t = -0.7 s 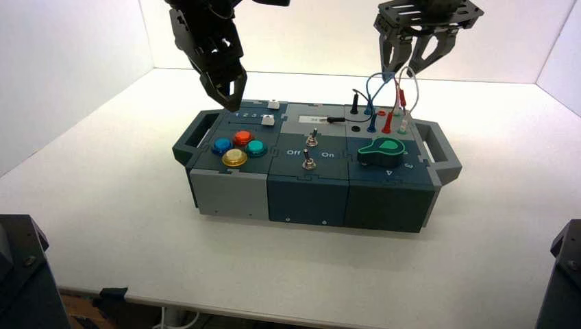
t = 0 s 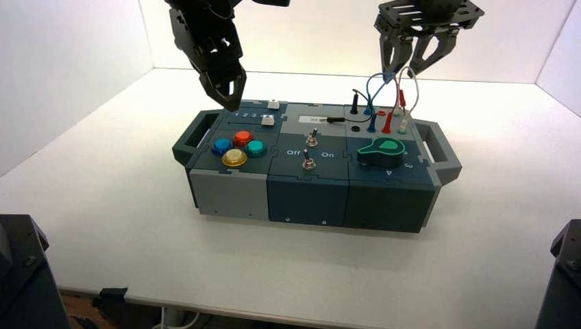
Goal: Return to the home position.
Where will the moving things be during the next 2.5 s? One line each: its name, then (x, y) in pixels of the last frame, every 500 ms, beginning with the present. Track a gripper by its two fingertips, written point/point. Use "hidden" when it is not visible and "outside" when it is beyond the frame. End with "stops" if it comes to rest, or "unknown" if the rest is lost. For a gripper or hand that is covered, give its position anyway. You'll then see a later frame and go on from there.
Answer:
left gripper: (232, 111)/(237, 110) (236, 88)/(241, 86) outside outside outside outside
right gripper: (386, 82)/(409, 76) (399, 49)/(426, 44) outside outside outside outside

